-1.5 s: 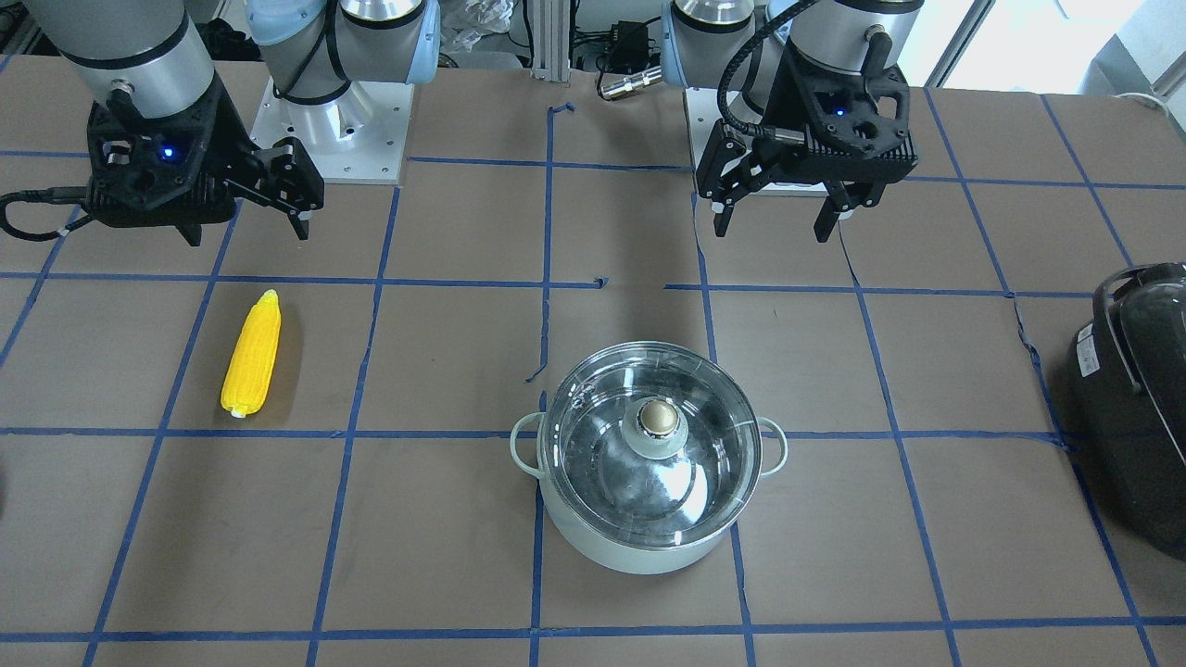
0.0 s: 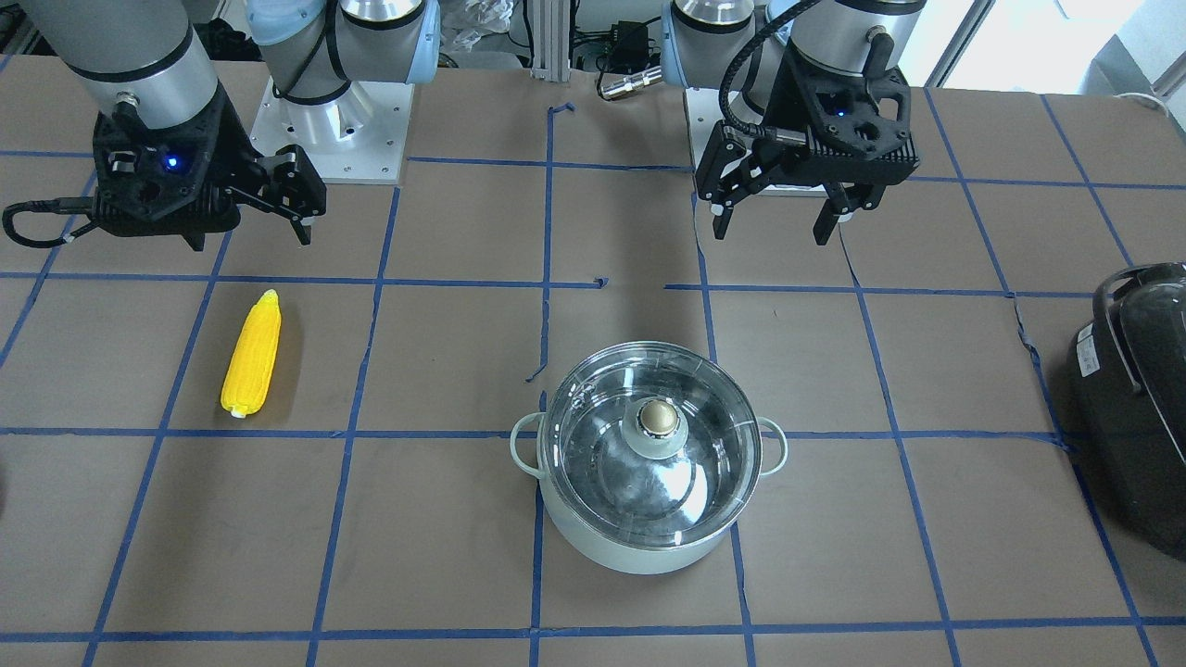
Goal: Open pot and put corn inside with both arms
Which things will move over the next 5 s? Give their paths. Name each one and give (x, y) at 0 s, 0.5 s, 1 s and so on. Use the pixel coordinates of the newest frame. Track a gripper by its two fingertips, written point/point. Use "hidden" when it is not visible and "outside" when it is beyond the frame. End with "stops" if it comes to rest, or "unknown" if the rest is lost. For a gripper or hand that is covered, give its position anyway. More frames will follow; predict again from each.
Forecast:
glass pot lid with knob: (652, 441) (652, 441) (652, 441) (652, 441) (652, 441) (652, 441) (652, 441) (652, 441) (652, 441) (652, 438) (721, 451)
robot's left gripper: (813, 240)/(720, 235) (812, 240)/(720, 234) (812, 240)/(720, 234) (812, 240)/(720, 234) (811, 240)/(719, 234) (812, 242)/(720, 237) (801, 294)/(711, 295) (730, 408)/(646, 416) (698, 436)/(618, 444) (676, 435)/(634, 439) (685, 440)/(642, 443)
robot's right gripper: (304, 242)/(205, 248) (302, 243)/(203, 249) (301, 243)/(202, 248) (295, 252)/(197, 256) (239, 289)/(139, 285) (212, 326)/(122, 324) (241, 353)/(162, 352) (269, 366)/(198, 364) (280, 373)/(212, 372) (280, 377)/(224, 375) (263, 382)/(231, 381)

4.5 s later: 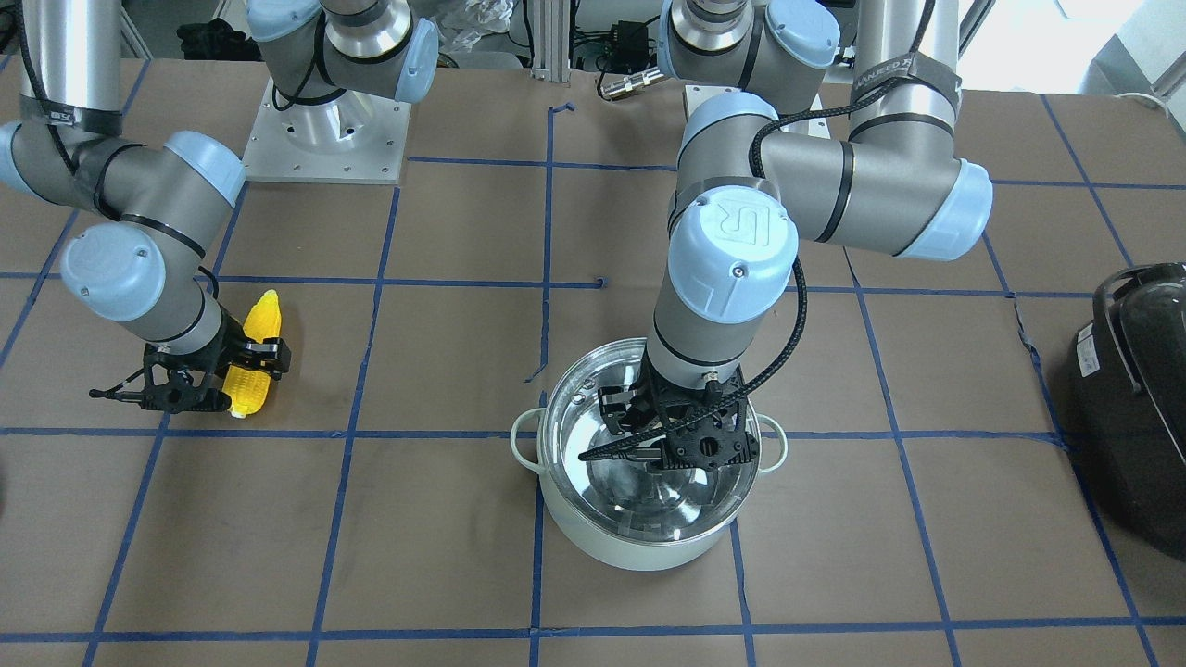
yellow corn cob: (252, 354) (246, 363) (251, 373) (382, 400) (513, 428) (638, 454) stops
glass pot lid with knob: (652, 437) (726, 453) (797, 466) (831, 460) (865, 453) (897, 447) stops
robot's left gripper: (676, 435)/(634, 439) (688, 440)/(644, 444) (832, 462)/(786, 465) (957, 467)/(917, 466) (943, 454)/(909, 455) (924, 446)/(892, 447) (930, 449)/(892, 449) (971, 430)/(901, 428) (954, 370)/(871, 366) (845, 271)/(757, 276) (834, 222)/(743, 228)
robot's right gripper: (279, 377)/(226, 376) (261, 384)/(229, 382) (260, 398)/(223, 394) (360, 389)/(326, 386) (555, 423)/(521, 424) (646, 456)/(616, 460) (670, 456)/(638, 464) (688, 443)/(610, 462) (596, 445)/(504, 455) (365, 405)/(268, 401) (281, 305)/(188, 295)

